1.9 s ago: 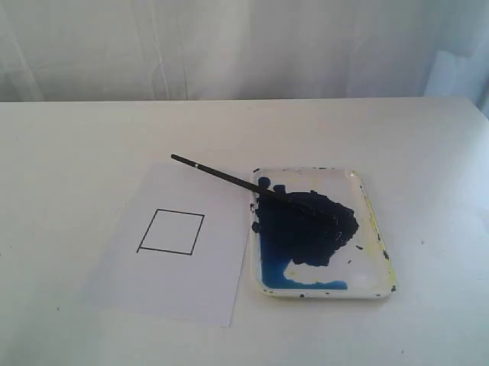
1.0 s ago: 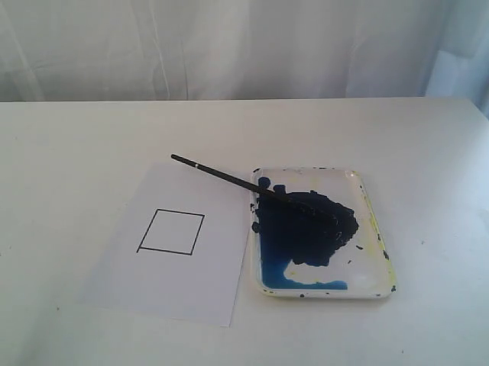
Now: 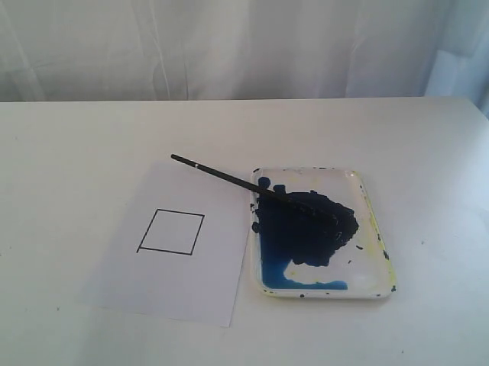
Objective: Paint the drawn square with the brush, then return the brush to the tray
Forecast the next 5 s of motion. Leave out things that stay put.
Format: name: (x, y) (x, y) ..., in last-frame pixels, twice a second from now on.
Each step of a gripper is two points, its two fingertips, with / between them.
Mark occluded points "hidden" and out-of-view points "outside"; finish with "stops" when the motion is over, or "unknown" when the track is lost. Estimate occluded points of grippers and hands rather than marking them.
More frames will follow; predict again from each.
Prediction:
robot's left gripper: outside outside outside (17, 192)/(19, 193) (72, 147)/(82, 150) (112, 170)/(139, 178) (123, 159)/(153, 166) (143, 172)/(174, 178) (141, 168)/(172, 174) (145, 172)/(176, 180) (147, 179)/(178, 186)
robot's right gripper: outside outside outside outside outside (478, 104)/(478, 104) (427, 114)/(450, 106) (414, 114)/(436, 108) (388, 115)/(408, 110) (373, 113)/(392, 110) (340, 102)/(357, 98)

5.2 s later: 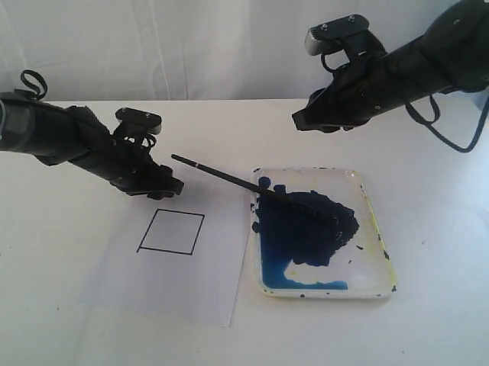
black paintbrush: (258, 190) (258, 190) (258, 190) (258, 190) (258, 190) (258, 190) (259, 190) (262, 188) (262, 185) (257, 163) (281, 153)
robot's right gripper: (335, 102)/(352, 98) (307, 113)/(324, 110) (281, 101)/(310, 97) (264, 117)/(291, 106) (246, 142)/(269, 124) (239, 154)/(262, 135) (241, 156)/(261, 140) (249, 150)/(254, 146) (249, 149)/(254, 145) (249, 119)/(254, 116) (281, 103)/(286, 102)

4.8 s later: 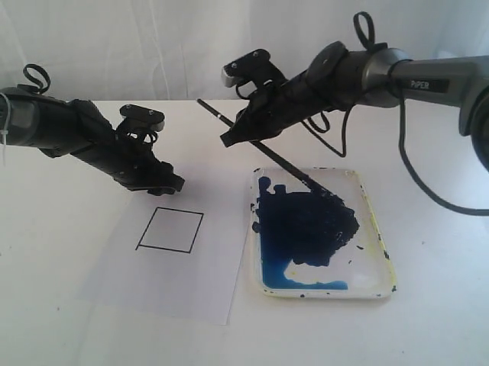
black paintbrush: (276, 158) (289, 145) (294, 142) (312, 163) (323, 179) (322, 188) (321, 195) stops
robot's right gripper: (268, 111)/(274, 109) (286, 86)/(292, 86) (298, 78)/(304, 78) (340, 99)/(346, 101) (340, 127)/(346, 129) (341, 127)/(348, 129) (335, 130)/(345, 133) (332, 101)/(356, 108) (336, 87)/(364, 77) (367, 70)/(387, 43) (425, 48)/(457, 29)

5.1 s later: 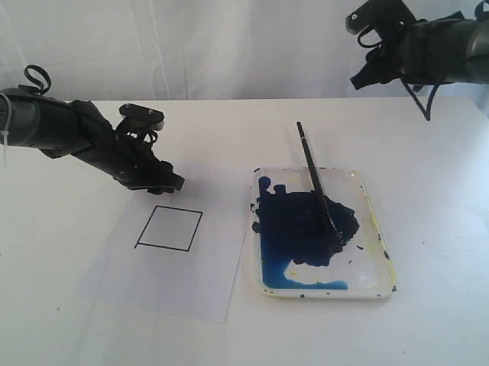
robot's right gripper: (427, 50)/(460, 33) (397, 41)/(429, 45) (307, 41)/(329, 55) (384, 132)/(397, 113) (363, 119)/(361, 105) (357, 118)/(347, 97) (353, 127)/(347, 107) (359, 129)/(347, 112) (358, 135)/(343, 119) (358, 141)/(344, 127) (365, 129)/(350, 114)

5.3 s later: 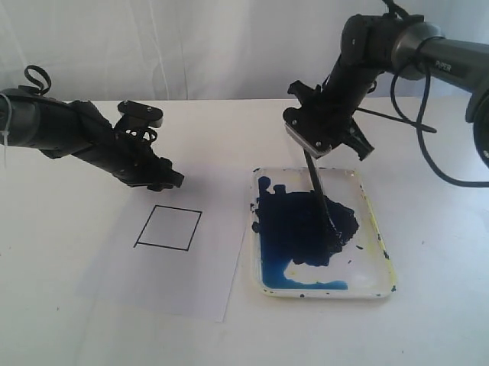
black paintbrush: (320, 194) (320, 194) (320, 194) (320, 194) (320, 194) (325, 193) (321, 184) (318, 178) (321, 180) (322, 182) (322, 184)
robot's right gripper: (352, 141)/(339, 125) (346, 140)/(339, 117) (331, 122)/(350, 108) (331, 121)/(354, 117) (332, 129)/(346, 128) (334, 132)/(340, 132) (335, 128)/(342, 129) (361, 120)/(367, 123) (371, 122)/(377, 125) (371, 125)/(378, 128) (369, 125)/(382, 131)

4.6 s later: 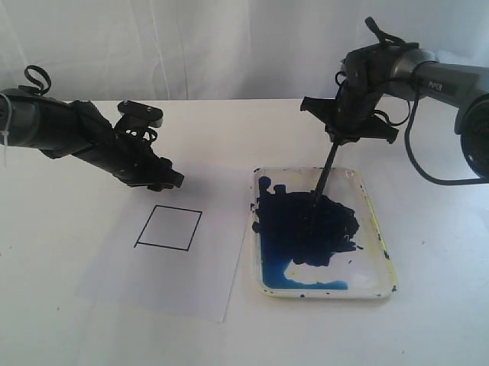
black paintbrush: (322, 184) (322, 184) (322, 184) (322, 185) (322, 185) (322, 185) (322, 185) (322, 185) (310, 185) (305, 179) (304, 175)
robot's right gripper: (371, 125)/(378, 128) (366, 124)/(385, 133) (385, 104)/(413, 108) (375, 128)/(379, 108) (388, 126)/(381, 103) (384, 133)/(370, 113) (380, 144)/(366, 125) (376, 147)/(361, 129) (372, 145)/(363, 134) (374, 144)/(366, 136) (380, 142)/(375, 137)

